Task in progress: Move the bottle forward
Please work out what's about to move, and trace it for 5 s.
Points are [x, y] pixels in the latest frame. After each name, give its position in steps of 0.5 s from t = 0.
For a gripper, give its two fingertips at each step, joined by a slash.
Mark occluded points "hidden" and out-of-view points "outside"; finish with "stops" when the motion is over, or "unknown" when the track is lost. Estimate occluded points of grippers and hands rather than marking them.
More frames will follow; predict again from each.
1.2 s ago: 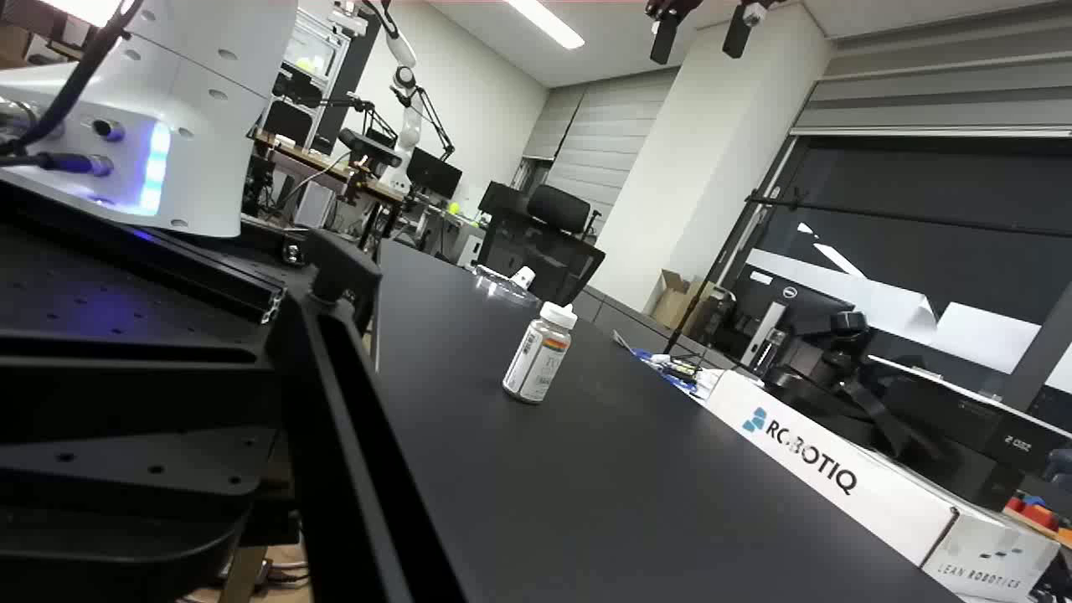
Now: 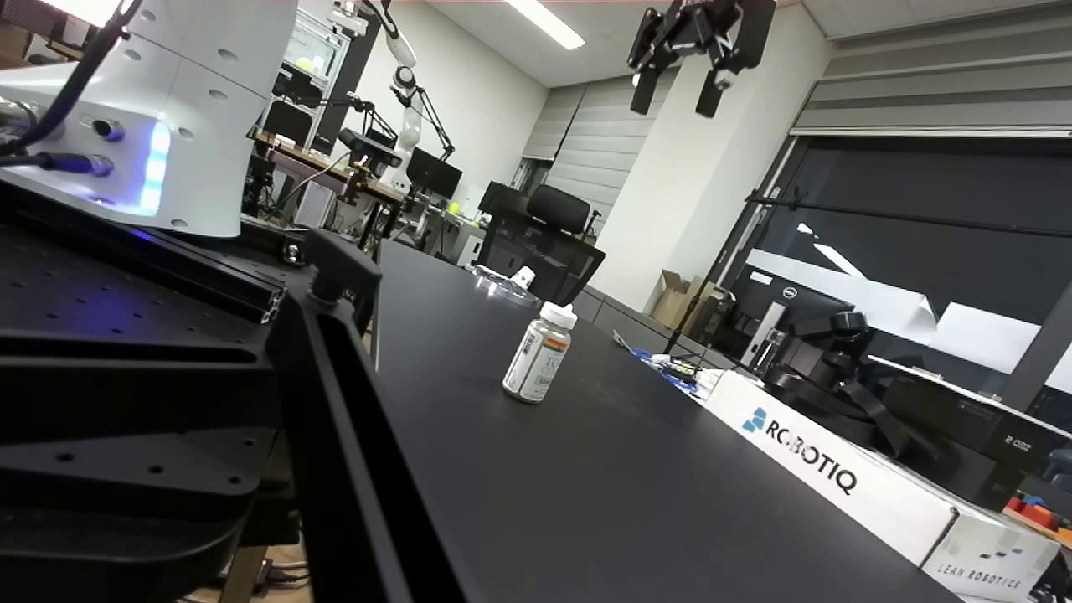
small white pill bottle: [538, 353] [538, 353] [538, 353] [539, 352] [540, 350] [552, 327] [572, 284] [578, 301] [641, 343] [719, 384] [697, 386]
black two-finger gripper: [638, 111]/[703, 114] [589, 183]/[650, 204] [539, 255]/[596, 295] [539, 278]/[584, 314] [538, 301]/[572, 334] [547, 297]/[574, 327] [566, 255]/[594, 286] [571, 272]/[600, 303] [630, 316]/[663, 343] [704, 359]/[743, 384] [685, 364]/[718, 391]

